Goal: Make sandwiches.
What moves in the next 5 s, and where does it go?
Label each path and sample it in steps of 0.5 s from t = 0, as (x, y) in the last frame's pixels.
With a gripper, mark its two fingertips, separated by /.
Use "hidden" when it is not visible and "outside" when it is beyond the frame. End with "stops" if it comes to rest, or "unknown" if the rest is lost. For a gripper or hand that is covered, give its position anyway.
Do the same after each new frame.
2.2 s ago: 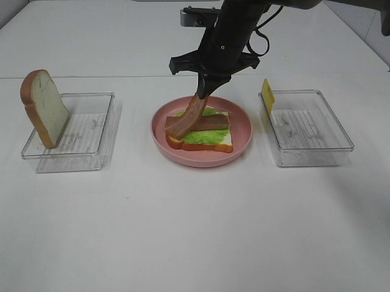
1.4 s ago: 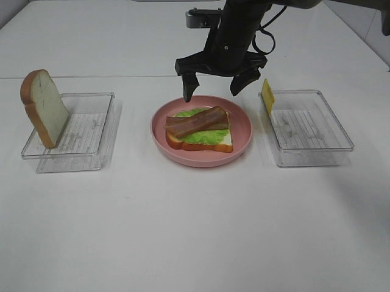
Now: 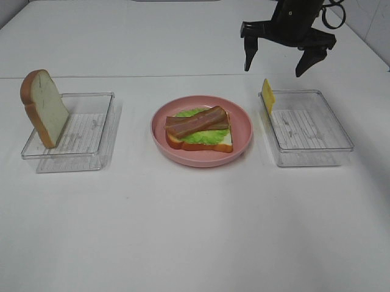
yellow cheese slice: (268, 97) (268, 97) (268, 97) (268, 97) (268, 98) (269, 99) (268, 96) (251, 71) (197, 59) (173, 79) (180, 96)
right gripper: (247, 71)/(298, 77) (243, 87)/(293, 93) (242, 101)/(287, 106) (249, 101)/(280, 105) (256, 102)/(274, 103) (261, 102)/(271, 100) (264, 96)/(268, 93) (247, 62)/(251, 60) (194, 50)/(198, 49) (169, 74)/(173, 75) (177, 90)/(180, 91)

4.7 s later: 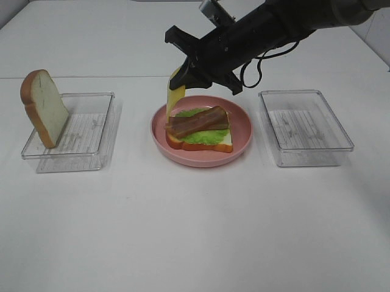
yellow cheese slice: (175, 92) (183, 98) (184, 109) (188, 116) (192, 120) (195, 123) (198, 125) stops
right gripper: (171, 88)/(174, 89) (181, 91)/(184, 92) (182, 102)/(185, 104) (190, 112)/(193, 114) (205, 106)/(220, 107) (222, 92)/(257, 91) (239, 77)/(294, 75) (319, 66)/(381, 66) (348, 93)/(389, 93) outside outside

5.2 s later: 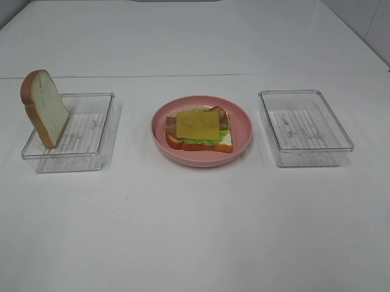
left gripper: outside outside outside outside outside outside outside (48, 68)/(0, 72) (47, 82)/(12, 85) (47, 96)/(24, 98) (44, 102)/(31, 103)

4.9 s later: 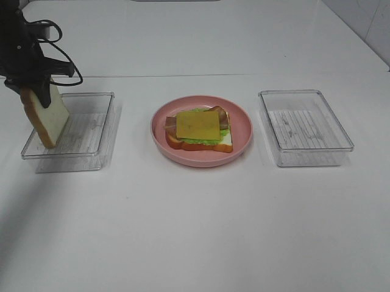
white bread slice: (44, 108) (34, 78) (63, 36) (165, 66) (217, 88) (219, 106) (215, 112) (208, 116) (205, 119) stops
left gripper: (46, 108)/(33, 108) (36, 77)/(23, 80) (63, 30)/(52, 36) (165, 63)/(153, 68) (216, 81)/(206, 88) (219, 99)/(208, 105) (215, 106)/(201, 112) (213, 109)/(176, 120) (167, 90)/(118, 94) (98, 62)/(42, 60) (40, 51)/(12, 51)

